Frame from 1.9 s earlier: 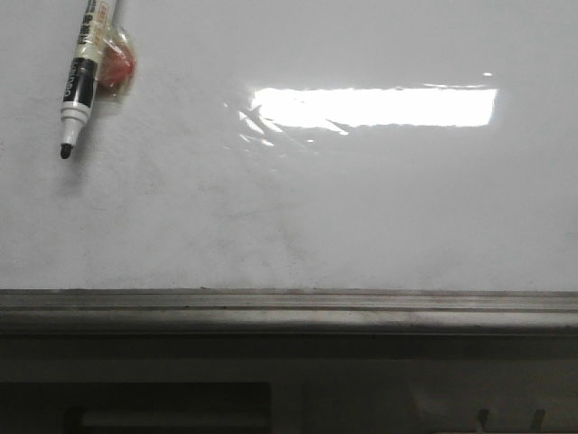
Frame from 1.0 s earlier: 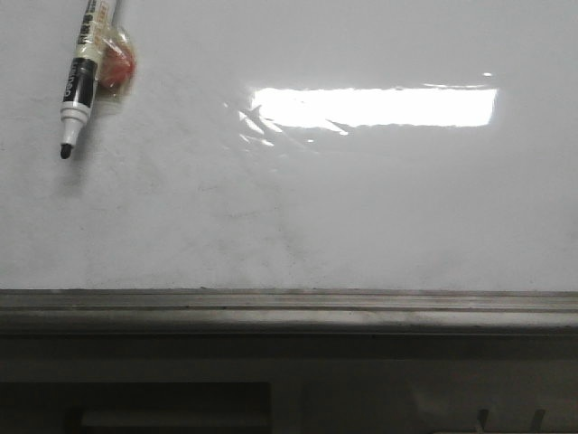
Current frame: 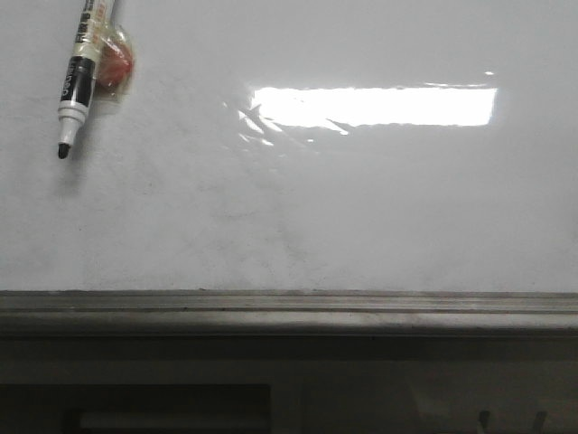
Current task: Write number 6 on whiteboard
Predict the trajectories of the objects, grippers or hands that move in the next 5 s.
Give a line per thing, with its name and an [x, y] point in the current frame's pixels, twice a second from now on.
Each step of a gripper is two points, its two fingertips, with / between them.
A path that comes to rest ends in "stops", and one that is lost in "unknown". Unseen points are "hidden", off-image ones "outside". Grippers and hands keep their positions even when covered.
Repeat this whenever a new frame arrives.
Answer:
black whiteboard marker with taped red magnet: [90, 65] [90, 65] [90, 65] [92, 65] [85, 63] [64, 59] [203, 69] [335, 64] [363, 43] [402, 10] [473, 6]
left gripper: outside outside [29, 52]/[13, 54] [75, 70]/[54, 72] [109, 92]/[84, 90] [78, 104]/[58, 90] [200, 131]/[179, 106] [323, 134]/[299, 102] [335, 122]/[312, 92] outside outside
right gripper: outside outside outside outside outside outside outside [437, 9]/[424, 0] [417, 22]/[405, 5] outside outside

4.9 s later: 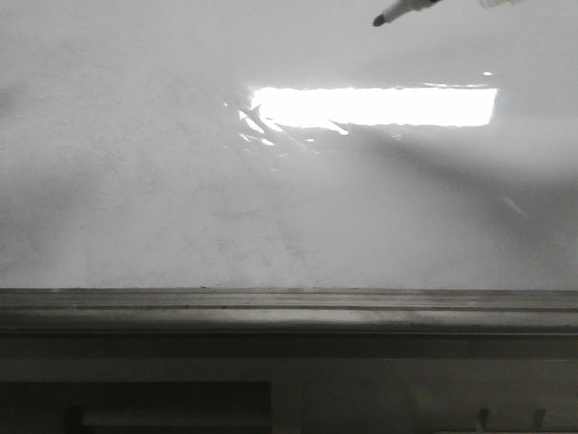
black whiteboard marker with taped red magnet: [470, 0] [484, 28] [499, 56] [466, 51] [421, 38] [392, 26] [392, 25] [275, 15] [121, 7] [105, 71] [105, 71]
left gripper: outside outside outside outside outside [372, 43]/[348, 50] [382, 88]/[354, 60] outside outside [128, 107]/[105, 107] [132, 111]/[108, 110]

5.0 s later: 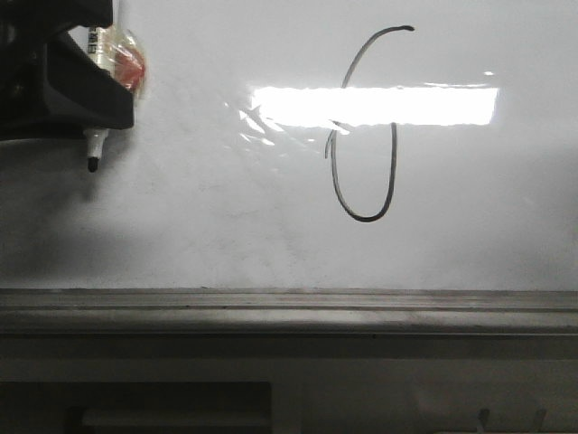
left gripper: [132, 111]/[108, 110] [30, 31]/[13, 33] outside outside outside outside outside outside outside outside outside

